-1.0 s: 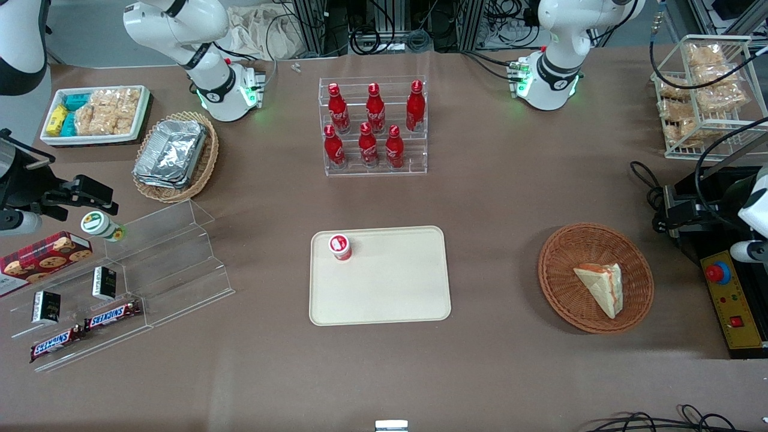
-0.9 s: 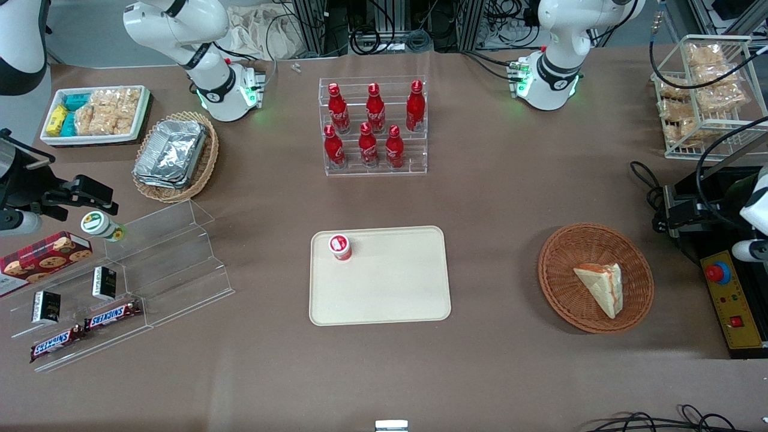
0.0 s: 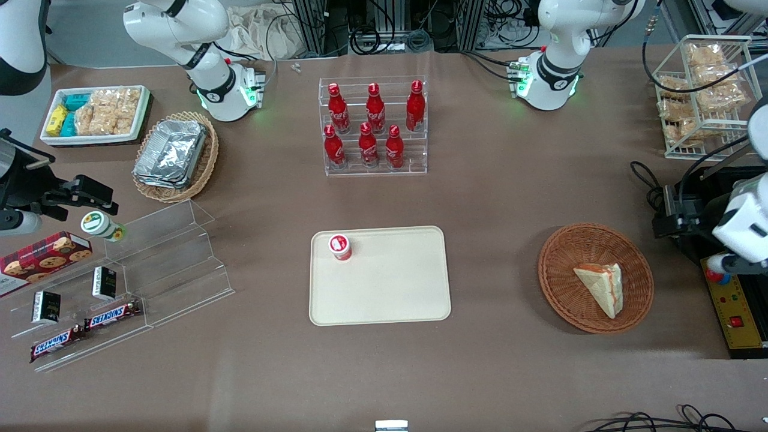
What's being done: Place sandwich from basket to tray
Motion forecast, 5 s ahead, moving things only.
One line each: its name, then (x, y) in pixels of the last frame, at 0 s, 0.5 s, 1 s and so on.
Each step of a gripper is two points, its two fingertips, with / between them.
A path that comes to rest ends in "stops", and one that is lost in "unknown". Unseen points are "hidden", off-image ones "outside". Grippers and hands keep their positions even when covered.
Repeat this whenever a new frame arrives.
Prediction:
wrapped triangular sandwich: (602, 287) (602, 287) (602, 287) (602, 287) (602, 287) (601, 286) (580, 264) (536, 252) (486, 253) (443, 263) (430, 266)
gripper: (655, 236)/(700, 236) (622, 262)/(658, 256) (608, 279)/(638, 264) (598, 285)/(626, 270) (597, 285)/(614, 273) (602, 281)/(607, 277) (589, 253)/(595, 250) (540, 240)/(547, 239) (485, 235)/(491, 234) (442, 253)/(448, 253) (429, 256)/(435, 256)

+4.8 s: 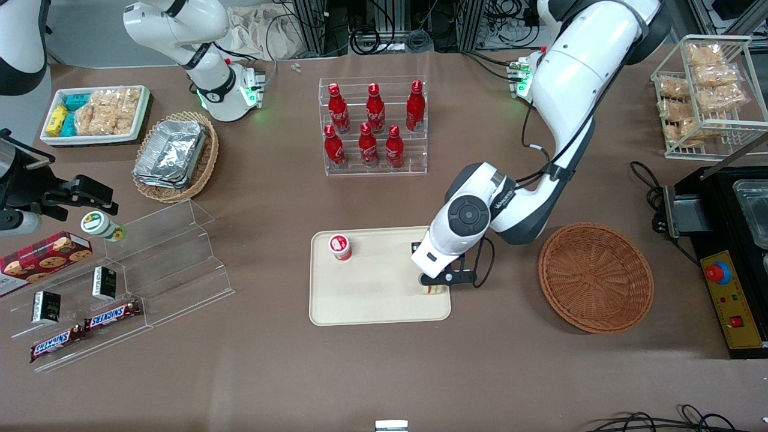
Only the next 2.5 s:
gripper: (431, 256)/(436, 256) (423, 258)/(444, 257) (448, 262)/(482, 256) (521, 234)/(563, 234) (612, 217)/(660, 215) (633, 218)/(681, 213)

